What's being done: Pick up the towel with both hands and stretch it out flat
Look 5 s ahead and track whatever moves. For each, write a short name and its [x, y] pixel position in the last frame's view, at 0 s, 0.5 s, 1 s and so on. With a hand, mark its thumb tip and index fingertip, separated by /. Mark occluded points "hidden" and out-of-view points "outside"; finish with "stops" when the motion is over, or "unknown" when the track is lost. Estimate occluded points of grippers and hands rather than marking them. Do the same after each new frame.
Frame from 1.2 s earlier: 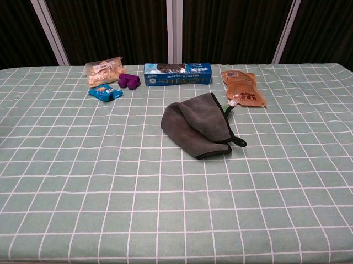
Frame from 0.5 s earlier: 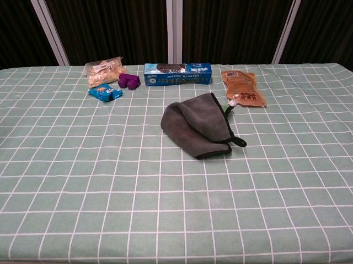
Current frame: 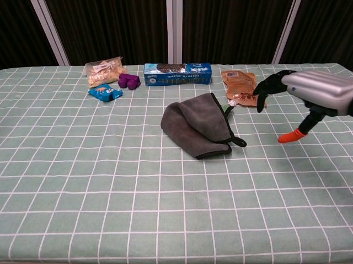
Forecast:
gray and green towel: [197, 125] [197, 125] [195, 126] [194, 126] [195, 115] [172, 96] [146, 80] [139, 78] [140, 76] [148, 71] [147, 63]
left robot hand: outside outside outside outside outside outside [95, 101]/[103, 69] [106, 111]/[108, 84] [109, 108]/[106, 93] [102, 80]/[93, 78] [85, 45]/[71, 43]
right robot hand: [279, 140]/[259, 112] [234, 144]/[220, 119] [210, 137]/[199, 121] [198, 125]/[198, 114] [174, 87]/[177, 76] [149, 52]/[151, 41] [126, 27]/[127, 16] [118, 25]/[120, 14] [122, 21]/[124, 10] [146, 12]/[149, 4] [174, 2]/[174, 0]

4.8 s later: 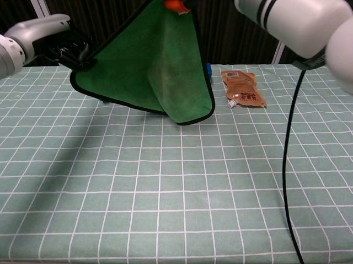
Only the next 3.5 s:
gray and green towel: [153, 67] [139, 58] [135, 51] [145, 99] [153, 124] [153, 149] stops
left robot hand: [96, 61]/[84, 62] [70, 29]/[55, 25] [55, 30]/[41, 24] [73, 97]/[58, 92] [85, 127]/[79, 119] [88, 150]/[111, 108] [45, 109]/[59, 68] outside
right robot hand: [165, 4]/[168, 0] [184, 2]/[181, 0] [189, 14]/[185, 3] [201, 74]/[213, 66] [211, 119]/[211, 106] [228, 172]/[209, 128] [274, 114]/[260, 73] outside

